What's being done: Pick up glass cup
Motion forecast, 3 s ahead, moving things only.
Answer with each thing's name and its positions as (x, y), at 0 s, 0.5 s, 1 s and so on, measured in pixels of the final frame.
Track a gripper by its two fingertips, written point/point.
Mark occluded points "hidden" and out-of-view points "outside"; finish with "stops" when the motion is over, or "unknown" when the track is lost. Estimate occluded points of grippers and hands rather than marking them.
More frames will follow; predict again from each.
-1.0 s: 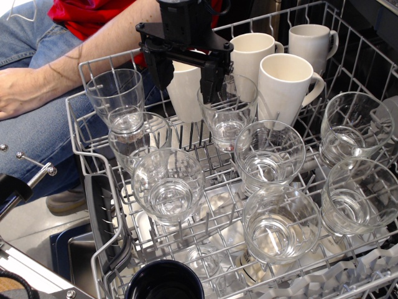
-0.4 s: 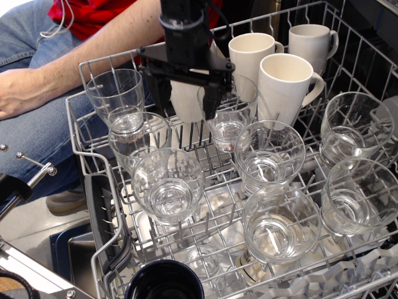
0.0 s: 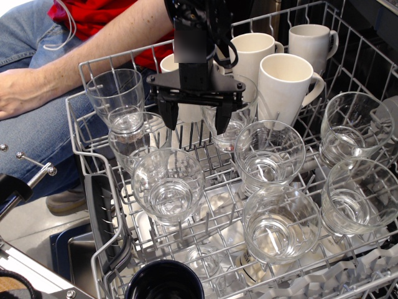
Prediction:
clear glass cup: (168, 186) (168, 186) (168, 186) (168, 186) (168, 187) (164, 189) (150, 194)
black robot gripper: (171, 130)/(220, 134) (169, 147)/(215, 147) (172, 164)/(215, 160) (177, 187)/(217, 180) (186, 199)/(215, 192) (193, 195)/(205, 192) (180, 194)/(192, 192)

